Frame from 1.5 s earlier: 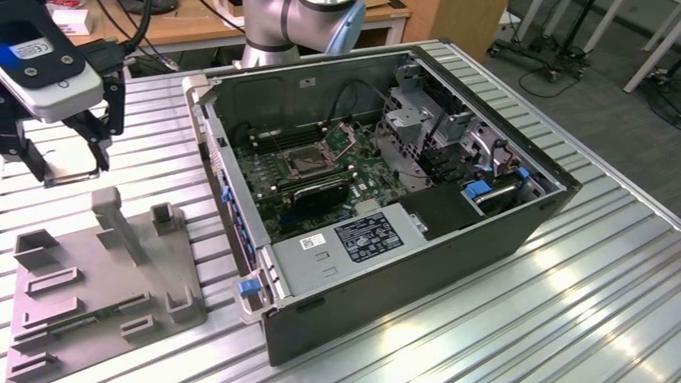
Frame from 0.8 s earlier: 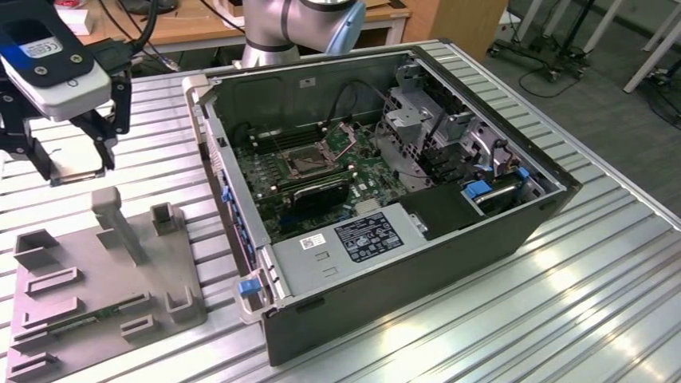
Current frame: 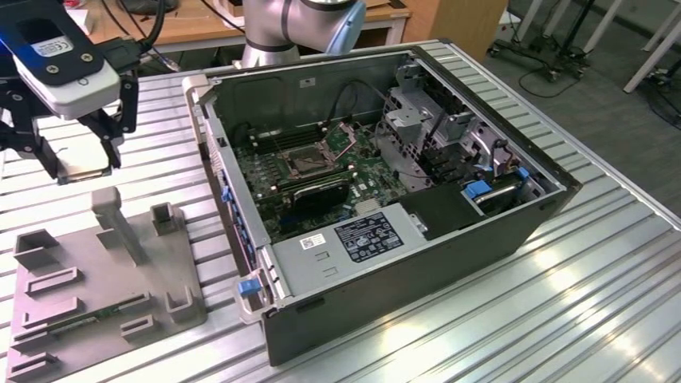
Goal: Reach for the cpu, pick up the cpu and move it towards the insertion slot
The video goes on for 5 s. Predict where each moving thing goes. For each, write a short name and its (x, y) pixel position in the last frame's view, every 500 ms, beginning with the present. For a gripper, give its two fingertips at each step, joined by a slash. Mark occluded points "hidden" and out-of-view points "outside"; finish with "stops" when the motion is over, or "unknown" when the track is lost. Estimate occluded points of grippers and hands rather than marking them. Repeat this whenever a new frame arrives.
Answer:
square silver CPU: (83, 164) (85, 163) (87, 163) (88, 162) (90, 162) (92, 162) (92, 162) (96, 161) (101, 159) (105, 159) (110, 158)
gripper: (116, 162)/(64, 171) (117, 162)/(66, 171) (119, 161)/(68, 170) (121, 161)/(71, 170) (122, 161)/(72, 169) (123, 160)/(73, 169) (124, 160)/(74, 169) (126, 160)/(76, 169) (132, 159)/(83, 167) (137, 158)/(88, 166) (140, 157)/(91, 166)

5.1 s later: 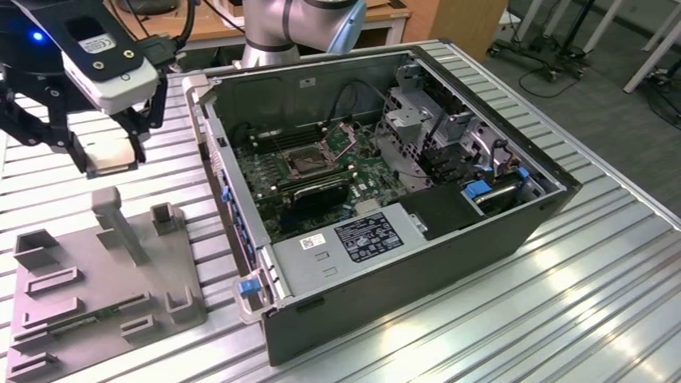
square silver CPU: (111, 157) (113, 157) (115, 156) (118, 156) (120, 155) (122, 155) (124, 154) (127, 153) (130, 153) stops
gripper: (140, 157)/(92, 166) (143, 157)/(95, 165) (146, 156)/(98, 164) (147, 156)/(100, 164) (149, 155)/(102, 164) (152, 155)/(104, 163) (154, 154)/(106, 163) (156, 154)/(109, 162) (158, 153)/(112, 161) stops

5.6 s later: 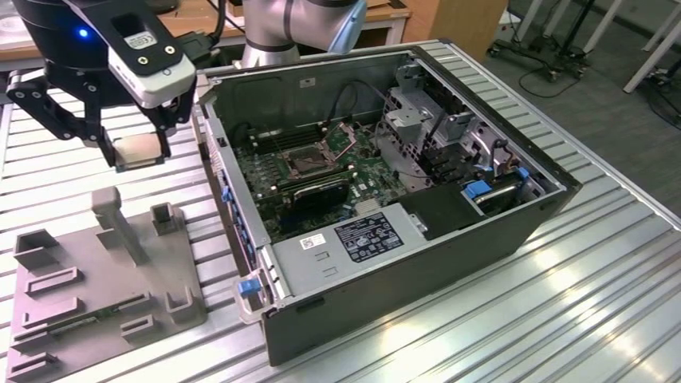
square silver CPU: (138, 151) (141, 151) (143, 150) (146, 150) (150, 149) (152, 148) (155, 148) (158, 147) (160, 147) (163, 147) (166, 146)
gripper: (165, 152)/(119, 160) (167, 151)/(122, 159) (170, 151)/(124, 159) (172, 150)/(127, 158) (176, 149)/(131, 157) (179, 149)/(134, 157) (181, 148)/(137, 156) (184, 148)/(139, 156) (186, 147)/(142, 155) stops

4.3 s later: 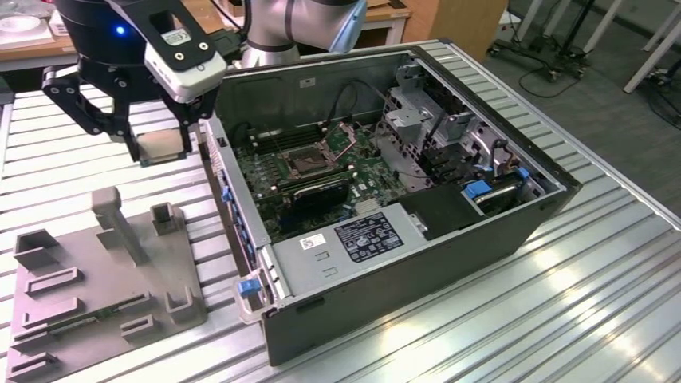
square silver CPU: (162, 147) (165, 146) (167, 145) (170, 145) (174, 144) (177, 143) (180, 143) (183, 142) (186, 142) (189, 141) (192, 140)
gripper: (187, 147)/(143, 155) (189, 147)/(145, 154) (192, 146)/(149, 154) (195, 146)/(152, 153) (198, 145)/(155, 152) (201, 144)/(159, 152) (204, 144)/(162, 151) (207, 143)/(165, 150) (210, 142)/(168, 150) (212, 142)/(170, 149) (215, 141)/(173, 149)

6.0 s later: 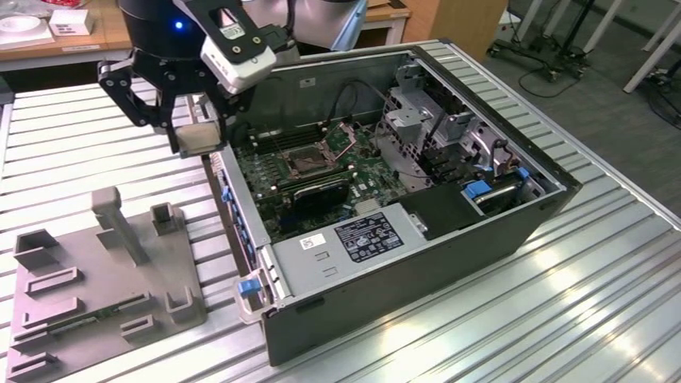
square silver CPU: (199, 138) (202, 137) (203, 137) (205, 137) (207, 136) (208, 136) (209, 136) (210, 136) (212, 136) (215, 135) (219, 134)
gripper: (222, 140)/(181, 147) (224, 139)/(184, 146) (226, 139)/(185, 146) (228, 139)/(187, 146) (229, 138)/(189, 145) (230, 138)/(190, 145) (231, 138)/(191, 145) (232, 138)/(192, 145) (233, 137)/(193, 144) (236, 137)/(196, 144) (240, 136)/(201, 143)

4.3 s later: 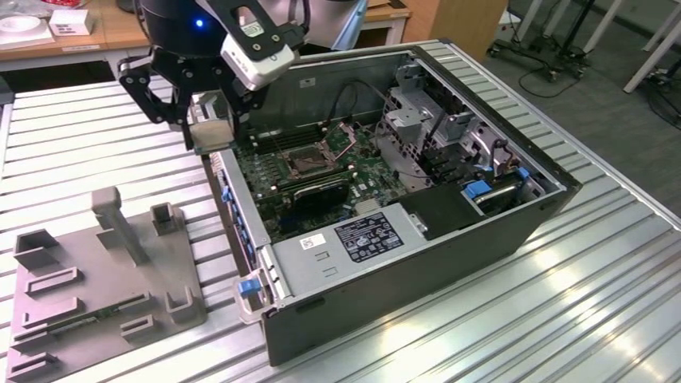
square silver CPU: (213, 135) (217, 134) (221, 134) (225, 133) (228, 132) (231, 131) (232, 131) (233, 130) (234, 130) (236, 130) (242, 129)
gripper: (234, 137)/(195, 144) (239, 136)/(199, 143) (242, 136)/(203, 142) (245, 135)/(206, 142) (249, 134)/(210, 141) (252, 134)/(214, 140) (254, 133)/(216, 140) (255, 133)/(217, 140) (255, 133)/(217, 140) (257, 133)/(219, 139) (262, 131)/(224, 138)

